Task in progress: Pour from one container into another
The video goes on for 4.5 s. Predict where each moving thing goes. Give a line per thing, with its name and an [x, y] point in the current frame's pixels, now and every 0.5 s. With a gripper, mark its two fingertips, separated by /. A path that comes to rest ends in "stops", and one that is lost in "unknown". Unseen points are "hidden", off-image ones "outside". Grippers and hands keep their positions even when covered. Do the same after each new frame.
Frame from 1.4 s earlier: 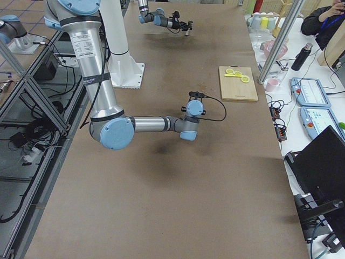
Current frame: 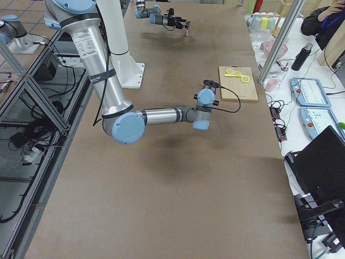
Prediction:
robot's left gripper: [187, 21]/[188, 27] [186, 17]/[187, 22] [186, 13]/[187, 19] [187, 20]/[188, 25] [191, 27]/[193, 33] [205, 23]/[209, 28] [210, 6]/[214, 12] outside outside outside
robot's right gripper: [200, 99]/[213, 103] [214, 99]/[226, 107] [238, 112]/[248, 124] [242, 128]/[246, 142] [232, 137]/[238, 151] [230, 142]/[236, 158] [222, 154]/[223, 172] [205, 160]/[204, 179] stops

